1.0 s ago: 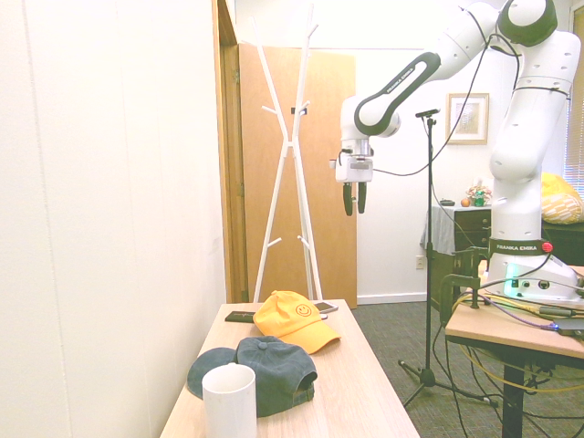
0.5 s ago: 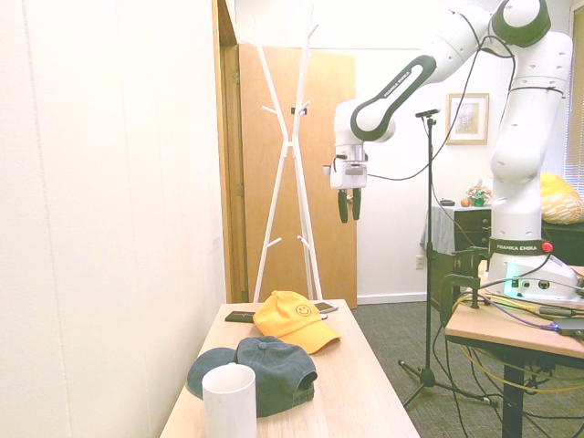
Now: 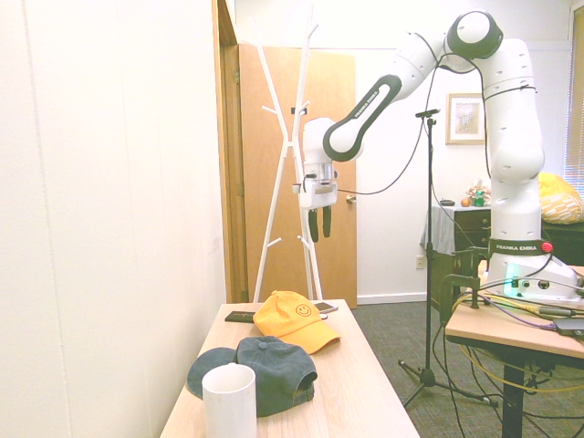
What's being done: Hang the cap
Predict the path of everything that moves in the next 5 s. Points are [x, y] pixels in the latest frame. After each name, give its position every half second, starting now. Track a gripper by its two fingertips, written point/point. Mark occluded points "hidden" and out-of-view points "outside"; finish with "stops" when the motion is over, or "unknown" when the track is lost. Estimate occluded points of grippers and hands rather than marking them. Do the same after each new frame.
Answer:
yellow smiley cap: [295, 321] [295, 321] [295, 321] [295, 321] [295, 321] [295, 322] [295, 321] [288, 307] [287, 263] [298, 218] [305, 179]
robot gripper: [316, 242]/[327, 237] [294, 264]/[305, 257] [274, 283]/[286, 273] [269, 295]/[281, 284] [273, 300]/[283, 290] [277, 301]/[284, 294] [280, 300]/[285, 294] [279, 280]/[283, 274] [282, 236]/[285, 231] [293, 193]/[296, 189] [302, 155]/[304, 151]

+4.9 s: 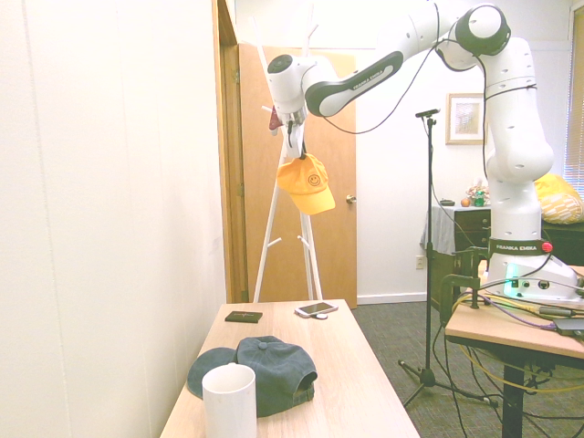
yellow smiley cap: [306, 183] [304, 162] [301, 140] [301, 120] [306, 112] [310, 113] [309, 126] [307, 132] [305, 136] stops
robot gripper: [302, 159]/[304, 155] [302, 139]/[304, 135] [299, 116]/[301, 112] [299, 97]/[301, 93] [304, 88]/[306, 85] [308, 88]/[310, 84] [308, 101]/[309, 96] [305, 107]/[310, 97] [304, 111]/[311, 96] [304, 113]/[310, 97] [302, 121]/[309, 103]

